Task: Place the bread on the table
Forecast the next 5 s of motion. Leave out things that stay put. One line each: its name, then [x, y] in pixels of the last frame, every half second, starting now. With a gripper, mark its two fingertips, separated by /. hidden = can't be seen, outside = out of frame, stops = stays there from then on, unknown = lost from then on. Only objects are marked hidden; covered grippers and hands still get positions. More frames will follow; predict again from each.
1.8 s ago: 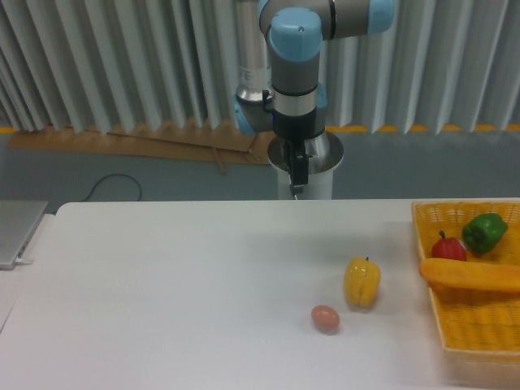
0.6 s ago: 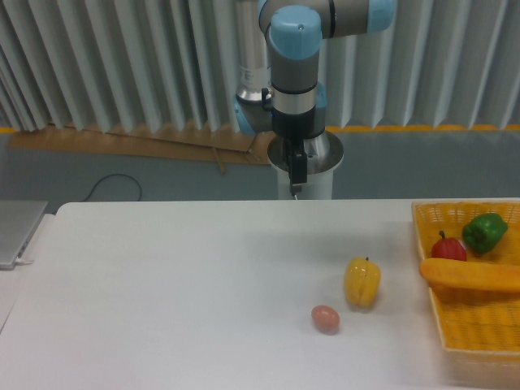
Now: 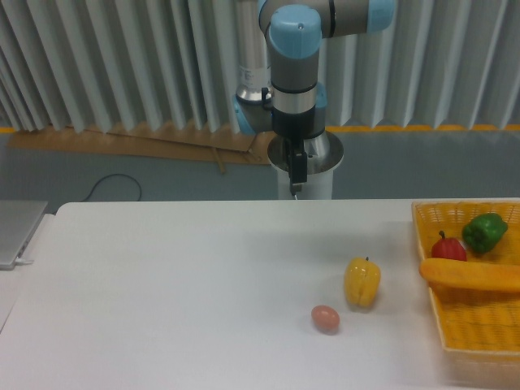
gripper: [294, 190]/[287, 161] [290, 188]/[284, 159] [293, 190]/[287, 163] [296, 191]/[289, 163] [333, 192]/[320, 165] [369, 204]/[358, 174] [418, 225]/[401, 195] [437, 255]/[422, 222] [471, 268]/[457, 235] [482, 285]/[468, 251] [475, 301]/[462, 266]

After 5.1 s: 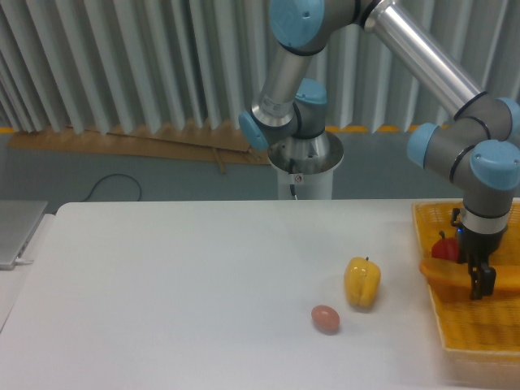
long orange baguette: [480, 277] [478, 276] [480, 276] [483, 275] [479, 270] [459, 260] [421, 243] [382, 227] [324, 225] [269, 222] [238, 216]
gripper: [476, 298]/[463, 263] [460, 288]/[449, 254] [460, 284]/[452, 260] [466, 282]/[460, 264] [466, 274]/[459, 256] [450, 265]/[443, 248] [425, 245]/[416, 228] [375, 231]/[365, 215] [312, 232]/[302, 217] [259, 229]/[251, 214] [224, 221]/[218, 207]

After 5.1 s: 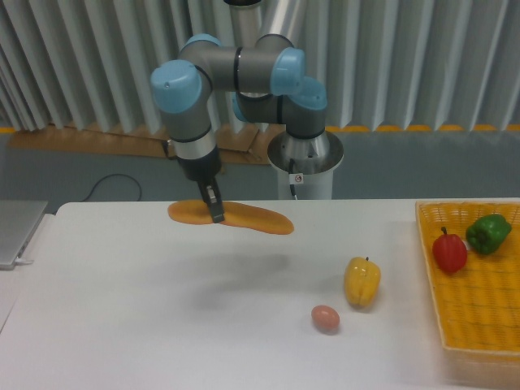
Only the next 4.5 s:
long orange baguette: [232, 215] [225, 220] [227, 221] [236, 237] [241, 249] [240, 252] [239, 256] [237, 277] stops
gripper: [219, 222]/[214, 208] [212, 227]/[208, 213] [215, 226]/[210, 211] [230, 243]/[225, 228] [230, 260]/[224, 244] [229, 260]/[223, 245] [229, 262]/[222, 242] [233, 263]/[222, 234] [250, 256]/[238, 227] [258, 237]/[253, 206]

